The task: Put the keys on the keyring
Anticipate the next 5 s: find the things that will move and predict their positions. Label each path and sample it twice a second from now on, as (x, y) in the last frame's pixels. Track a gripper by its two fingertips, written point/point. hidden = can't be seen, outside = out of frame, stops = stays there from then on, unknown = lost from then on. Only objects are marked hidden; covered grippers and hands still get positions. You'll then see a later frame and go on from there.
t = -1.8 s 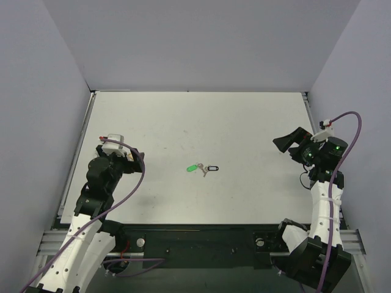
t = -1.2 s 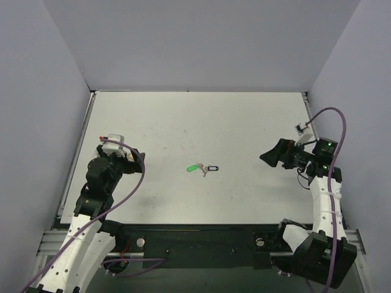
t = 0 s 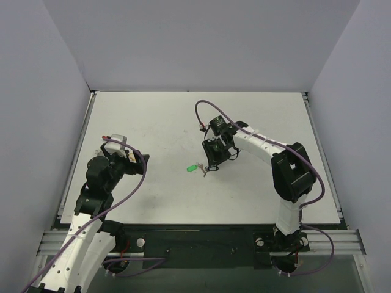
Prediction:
key with black tag: (211, 170) (211, 170) (210, 170) (210, 171) (210, 171) (209, 171) (209, 171) (223, 169) (237, 172) (238, 189) (237, 194)
robot's left gripper: (128, 151)/(148, 155) (129, 151)/(148, 155) (128, 151)/(148, 155) (129, 151)/(148, 155) (129, 151)/(148, 155) (128, 151)/(148, 155) (128, 150)/(148, 155) (140, 149)/(157, 157) (208, 181)/(214, 196) (226, 183)/(230, 189) (232, 189)/(235, 195)
robot's right gripper: (211, 167)/(216, 165) (206, 165)/(211, 164) (206, 168)/(211, 166) (207, 168)/(210, 167) (207, 168)/(209, 167) (205, 169)/(207, 168) (206, 168)/(207, 168) (213, 166)/(214, 165) (237, 169)/(237, 168) (238, 191)/(238, 189) (237, 193)/(236, 191)

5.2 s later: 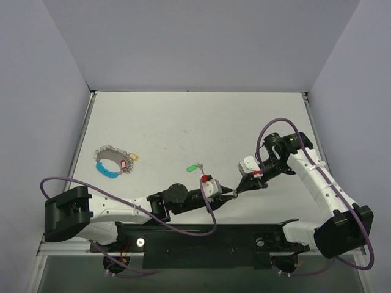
robot's left gripper: (232, 190)/(234, 196) (232, 193)/(234, 197) (229, 189)/(230, 192) stops

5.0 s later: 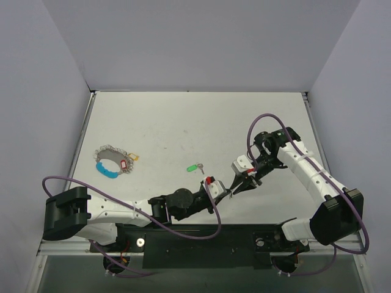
key with black tag: (230, 193) (230, 195) (232, 195) (246, 188) (274, 177) (280, 181) (277, 174) (275, 170) stops
robot's left gripper: (230, 191)/(230, 191) (230, 192)/(230, 192) (231, 193)/(231, 193) (215, 182)/(224, 196) (163, 170)/(176, 184) (144, 174)/(158, 186) (144, 175)/(159, 187) (144, 174)/(159, 187) (144, 174)/(159, 187) (144, 174)/(160, 187) (134, 168)/(155, 176)
robot's right gripper: (233, 193)/(230, 189) (232, 193)/(231, 191) (232, 194)/(231, 192) (238, 185)/(237, 183) (278, 177)/(279, 176) (286, 183)/(287, 182) (276, 171)/(278, 170) (274, 167)/(275, 166) (273, 166)/(276, 165) (276, 162)/(282, 160) (266, 156)/(280, 151)

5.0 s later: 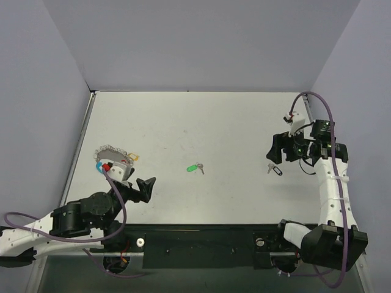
large keyring with blue handle: (114, 161) (114, 161) (114, 161) (114, 161) (114, 161) (114, 161) (114, 161) (114, 161) (114, 160) (115, 158) (122, 161)
robot's left gripper: (135, 169)/(155, 177) (131, 152)/(152, 155) (118, 156)/(135, 151) (125, 162)/(138, 161) (129, 166)/(133, 166) (127, 169)/(132, 168) (126, 171)/(132, 170) (127, 171)/(132, 170) (125, 169)/(129, 169) (126, 169)/(126, 169) (133, 162)/(133, 162)
robot's right gripper: (268, 156)/(283, 151) (261, 160)/(273, 155) stops

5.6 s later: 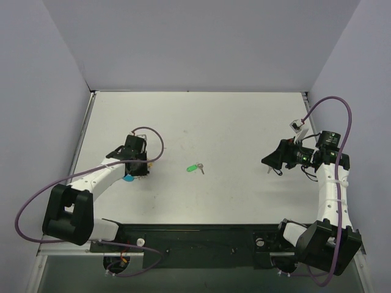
robot's left gripper: (144, 173)/(145, 173) (141, 170)/(147, 170) (142, 176)/(147, 174) (141, 178)/(146, 175) (140, 182)/(145, 179) (139, 178)/(143, 175) (137, 179)/(141, 176) (140, 183)/(144, 179) (138, 182)/(142, 179) (138, 179)/(141, 177) (138, 178)/(138, 178)

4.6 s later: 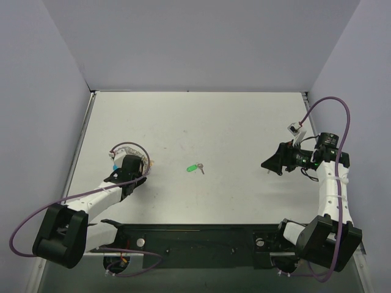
large keyring with blue handle: (131, 162) (131, 162) (134, 160) (147, 162) (164, 177) (179, 192) (188, 191) (171, 183) (153, 178) (148, 159) (147, 158)
robot's left gripper: (137, 179)/(141, 177) (138, 178)/(138, 178) (141, 167)/(141, 167) (149, 159)/(149, 159) (165, 171)/(165, 171) (180, 183)/(180, 183) (190, 183)/(190, 183) (177, 172)/(177, 172) (144, 170)/(144, 170) (148, 168)/(148, 168) (145, 171)/(145, 171)
robot's right gripper: (262, 164)/(271, 161) (262, 166)/(271, 162) (263, 166)/(271, 162) (261, 169)/(269, 163) (253, 184)/(253, 166) (242, 191)/(233, 170) (233, 202)/(223, 183) (226, 196)/(222, 179) (237, 187)/(240, 174) (243, 181)/(248, 170) (244, 181)/(249, 170)

